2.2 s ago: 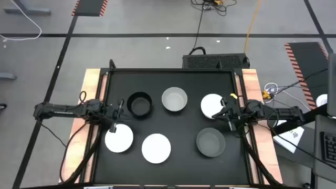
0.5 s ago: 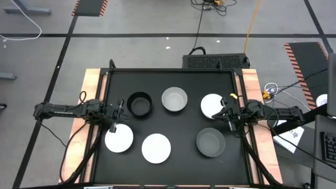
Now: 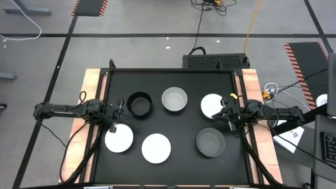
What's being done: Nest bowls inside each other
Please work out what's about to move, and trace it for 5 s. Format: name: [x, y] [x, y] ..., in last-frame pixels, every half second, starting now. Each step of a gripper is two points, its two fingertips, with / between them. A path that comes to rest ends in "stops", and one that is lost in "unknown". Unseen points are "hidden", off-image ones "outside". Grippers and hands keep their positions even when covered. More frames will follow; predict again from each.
left gripper: [131, 119]/[131, 120] [131, 119]/[131, 120] [131, 119]/[131, 120] [131, 119]/[131, 120] [131, 119]/[131, 120] [130, 118]/[130, 119] [130, 118]/[130, 119] [133, 110]/[133, 111] [131, 102]/[131, 103] [132, 104]/[132, 105] [132, 106]/[132, 107]
right gripper: [212, 116]/[212, 117] [212, 116]/[212, 117] [212, 116]/[212, 117] [212, 116]/[212, 117] [212, 116]/[212, 117] [214, 114]/[214, 115] [216, 112]/[217, 113] [211, 104]/[211, 105] [223, 110]/[225, 111] [219, 108]/[221, 109] [216, 106]/[219, 108]

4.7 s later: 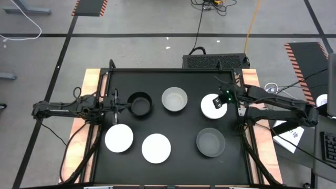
white bowl: [214, 106] [214, 106] [214, 106] [214, 106] [214, 106] [214, 106] [211, 105] [205, 101] [202, 99] [204, 102] [197, 104]
right gripper: [216, 108]/[218, 109] [216, 106]/[219, 107] [216, 106]/[219, 108] [216, 106]/[219, 108] [216, 105]/[219, 107] [215, 105]/[218, 107] [214, 104]/[217, 106] [211, 100]/[214, 102] [210, 95]/[212, 98] [211, 93]/[212, 95] [202, 92]/[203, 94]

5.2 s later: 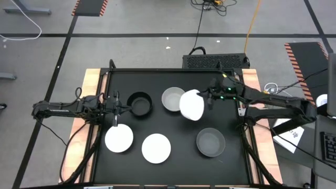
white bowl: [192, 105] [182, 98] [178, 96] [179, 96] [183, 98] [183, 101] stops
light gray bowl: [174, 99] [174, 99] [174, 99] [178, 100] [182, 101] stops
right gripper: [196, 93]/[197, 95] [192, 96]/[195, 99] [184, 93]/[188, 95] [183, 93]/[186, 95] [185, 94]/[188, 96] [185, 97]/[188, 98] [185, 98]/[189, 99] [183, 97]/[188, 99] [187, 89]/[191, 95] [201, 85]/[201, 93] [211, 98]/[211, 99]

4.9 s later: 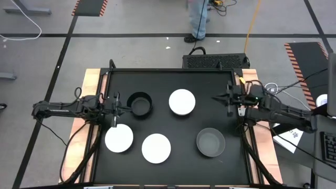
black bowl: [140, 104] [140, 104] [140, 104] [140, 104] [140, 104] [140, 104] [140, 104] [140, 104] [145, 103] [149, 103] [147, 104]
left gripper: [133, 109]/[133, 110] [132, 108]/[132, 109] [131, 102]/[131, 103] [127, 98]/[127, 100] [129, 98]/[128, 100] [131, 98]/[129, 101] [133, 99]/[130, 102] [134, 100]/[132, 102] [137, 100]/[135, 102] [141, 99]/[138, 101] [140, 97]/[138, 99]
right gripper: [211, 97]/[211, 98] [211, 102]/[211, 103] [209, 103]/[209, 104] [209, 104]/[209, 105] [209, 105]/[209, 106] stops

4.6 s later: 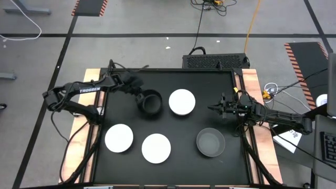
white bowl: [182, 102] [182, 102] [182, 102] [182, 102] [182, 102] [182, 102] [182, 102] [181, 102] [177, 106] [176, 109] [176, 112]
light gray bowl: [182, 103] [182, 103] [182, 103] [182, 103] [182, 103] [182, 103] [182, 103] [181, 103] [177, 107] [176, 110] [176, 113]
black bowl: [150, 102] [146, 105] [143, 109] [150, 112] [160, 112] [171, 107] [182, 100] [179, 99] [176, 104] [175, 107] [176, 110]
left gripper: [141, 99]/[139, 101] [139, 97]/[138, 99] [139, 96]/[138, 98] [146, 98]/[145, 100] [157, 97]/[156, 99] [164, 97]/[163, 99] [171, 97]/[169, 99] [172, 96]/[169, 97] [170, 99]/[168, 100] [171, 102]/[167, 103] [172, 104]/[167, 106]

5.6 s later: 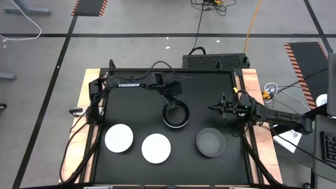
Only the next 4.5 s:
left gripper: [173, 108]/[167, 109] [169, 93]/[167, 102] [144, 94]/[144, 103] [137, 98]/[138, 107] [136, 103]/[136, 111] stops
right gripper: [207, 107]/[207, 108] [207, 108]/[207, 109] [207, 107]/[207, 108] [209, 105]/[209, 107] [211, 101]/[212, 107] [209, 130]/[212, 135] [212, 136]/[219, 138] [216, 134]/[221, 137] [217, 134]/[220, 138] [215, 138]/[219, 141]

